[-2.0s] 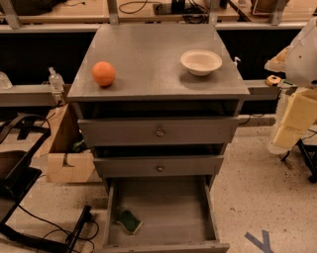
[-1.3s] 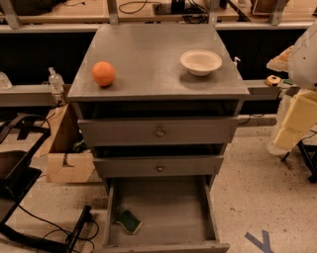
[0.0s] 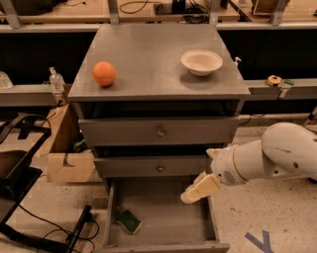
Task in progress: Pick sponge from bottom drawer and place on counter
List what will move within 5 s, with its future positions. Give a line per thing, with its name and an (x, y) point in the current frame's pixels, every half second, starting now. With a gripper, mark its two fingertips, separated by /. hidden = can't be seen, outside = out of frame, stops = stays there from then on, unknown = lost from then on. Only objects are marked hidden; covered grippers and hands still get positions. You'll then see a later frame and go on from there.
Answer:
robot gripper: (184, 199)/(208, 151) (177, 202)/(200, 155) (163, 206)/(188, 162) (154, 204)/(181, 166) (147, 202)/(175, 168) (145, 206)/(172, 171) (140, 218)/(165, 180) (139, 225)/(163, 189) (136, 229)/(160, 197) (133, 228)/(157, 199) (129, 230)/(152, 198)

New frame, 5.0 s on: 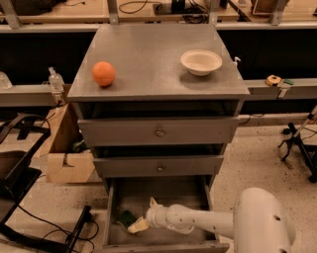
green and yellow sponge: (129, 222) (129, 222) (129, 222) (129, 222) (129, 222) (129, 222) (128, 221) (129, 219) (133, 215) (135, 211) (134, 207)
robot gripper: (129, 230)/(152, 198) (125, 230)/(145, 197) (122, 234)/(142, 200) (122, 237)/(141, 203) (121, 239)/(140, 205) (122, 234)/(136, 210) (122, 230)/(133, 213) (124, 227)/(134, 211) (128, 223)/(138, 207) (130, 219)/(140, 202) (129, 216)/(140, 197)

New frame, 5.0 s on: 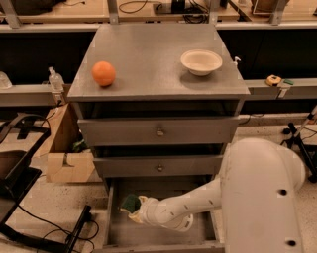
green and yellow sponge: (134, 207) (141, 211) (151, 210) (151, 207) (153, 183) (156, 150) (158, 116) (156, 91) (152, 79) (152, 76) (154, 80)
robot gripper: (129, 216)/(140, 197) (135, 221)/(146, 200) (144, 220)/(157, 198) (144, 218)/(157, 196) (147, 195)/(160, 173) (150, 161)/(164, 139) (154, 128)/(167, 106) (153, 104)/(165, 83) (150, 93)/(162, 76) (151, 90)/(163, 76) (155, 90)/(166, 82)

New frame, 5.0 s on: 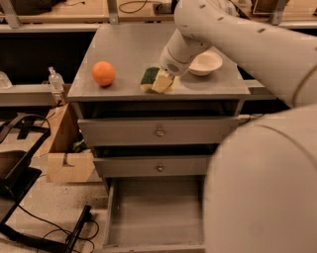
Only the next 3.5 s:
green and yellow sponge: (154, 80) (153, 68) (146, 43) (142, 29) (148, 34) (150, 47) (147, 57) (146, 59)
robot gripper: (155, 90)/(166, 82) (154, 78)/(165, 72) (147, 54)/(159, 49) (143, 40)/(156, 36) (148, 45)/(160, 42) (150, 58)/(162, 53) (147, 68)/(158, 60) (146, 69)/(157, 61)

